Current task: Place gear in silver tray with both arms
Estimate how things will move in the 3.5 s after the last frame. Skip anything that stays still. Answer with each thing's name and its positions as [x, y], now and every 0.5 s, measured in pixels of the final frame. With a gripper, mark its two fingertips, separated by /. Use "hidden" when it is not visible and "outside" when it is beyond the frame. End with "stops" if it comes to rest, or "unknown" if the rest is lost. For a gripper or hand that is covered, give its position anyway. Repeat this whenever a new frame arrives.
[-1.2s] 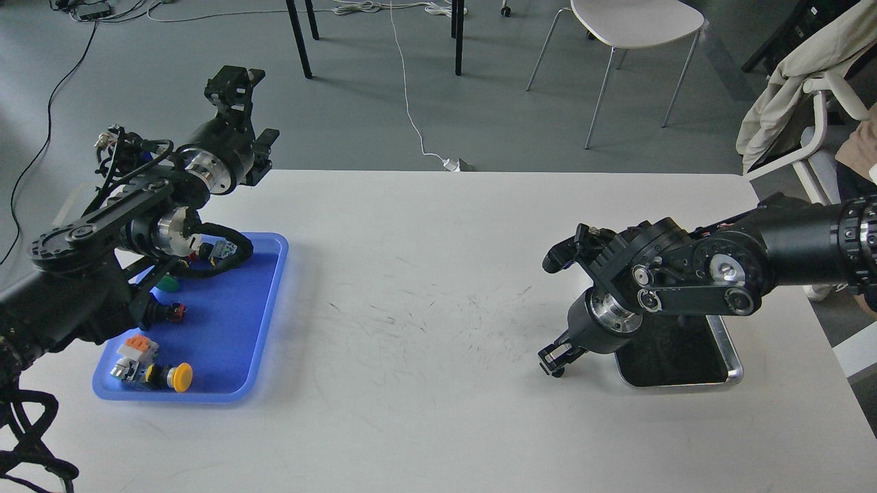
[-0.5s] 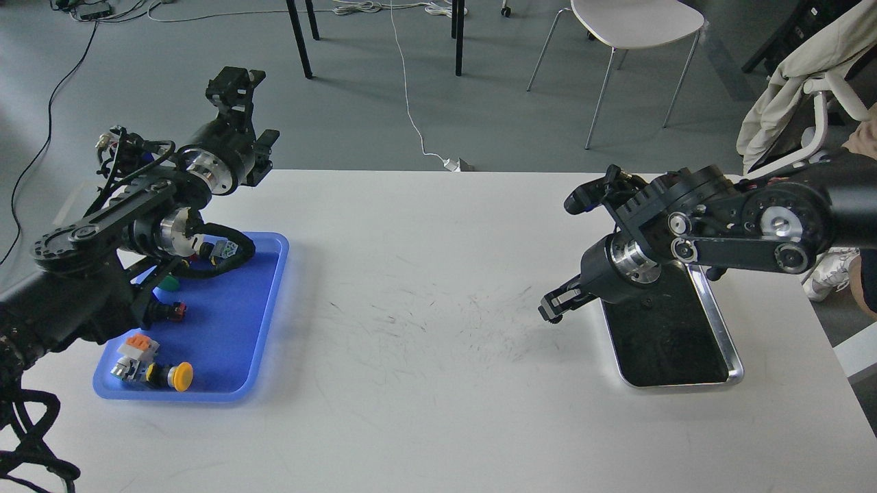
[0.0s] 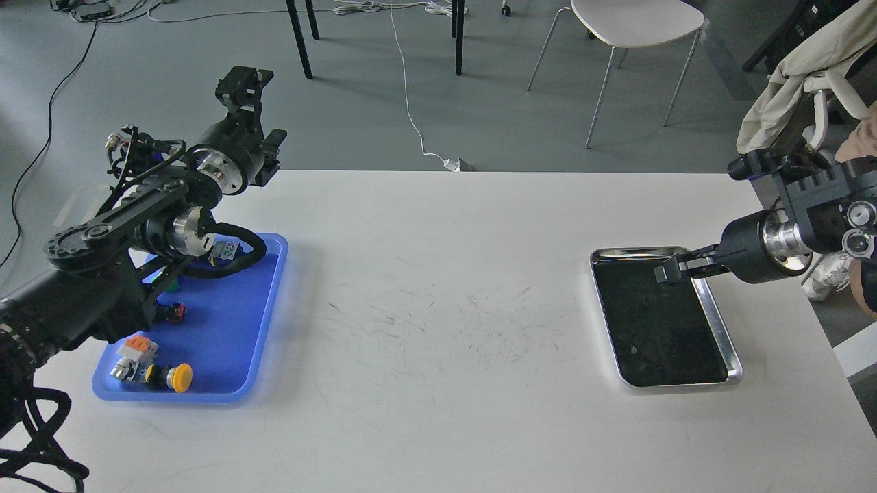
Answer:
small black gear: [666, 278] [678, 340] [669, 345] stops
robot's left gripper: [263, 76]/[278, 130] [266, 77]/[281, 131] [266, 77]/[280, 131] [265, 76]/[280, 130] [264, 77]/[279, 130] [257, 92]/[272, 144] [237, 89]/[271, 137] [228, 84]/[268, 129]
robot's right gripper: [662, 272]/[667, 271] [670, 339]/[674, 338] [666, 340]/[677, 337] [641, 337]/[678, 328] [620, 235]/[661, 240] [765, 19]/[740, 82] [739, 102]/[681, 147] [756, 93]/[690, 136]

